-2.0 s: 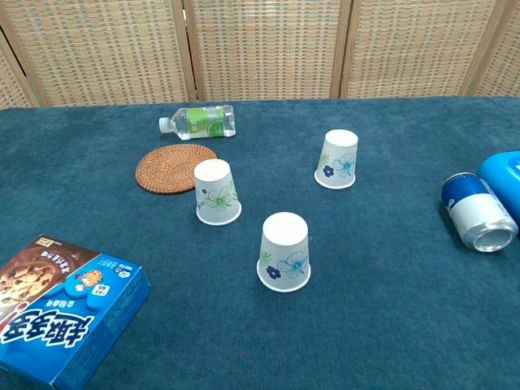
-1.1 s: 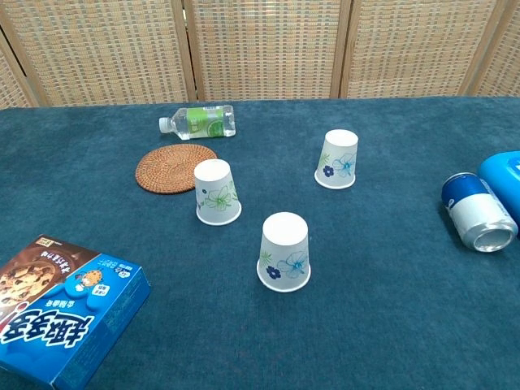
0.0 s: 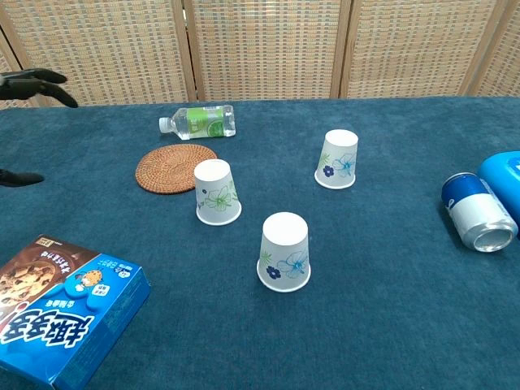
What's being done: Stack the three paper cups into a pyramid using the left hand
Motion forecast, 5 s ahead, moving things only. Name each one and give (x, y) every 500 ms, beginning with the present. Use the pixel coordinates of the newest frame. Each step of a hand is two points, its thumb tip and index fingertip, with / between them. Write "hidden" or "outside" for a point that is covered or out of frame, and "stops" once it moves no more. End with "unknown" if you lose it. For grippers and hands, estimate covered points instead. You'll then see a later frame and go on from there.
paper cup with green flower: (216, 193) (216, 193) (216, 193) (220, 190) (244, 163) (272, 150) (294, 158) stops
silver and black robot hand: (42, 178)/(76, 106) (153, 182)/(186, 128) (192, 197)/(220, 153) (211, 196)/(229, 162) (237, 169)/(252, 136) (267, 156)/(279, 124) (289, 164)/(299, 133) (292, 167)/(303, 135) (294, 163)/(308, 117) (278, 135)/(299, 82) (215, 134)/(259, 81)

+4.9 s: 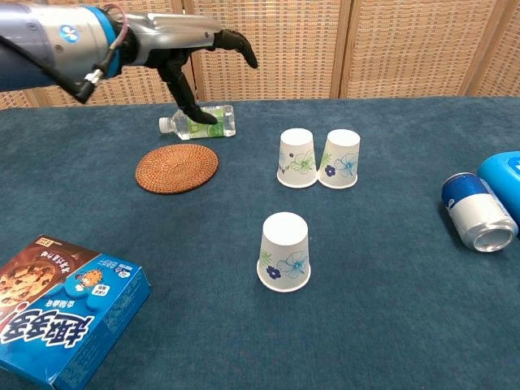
paper cup with blue flower: (284, 253) (284, 253) (284, 253) (281, 255) (283, 235) (296, 173) (314, 118) (329, 108) (326, 114) stops
silver and black robot hand: (215, 121)/(256, 67) (213, 187)/(270, 139) (228, 229)/(293, 184) (249, 249)/(302, 214) (266, 237)/(304, 210) (283, 175)/(315, 146) (306, 119)/(326, 88) (322, 109)/(339, 78) (320, 114)/(338, 84) (313, 106)/(338, 68) (307, 80)/(332, 25)

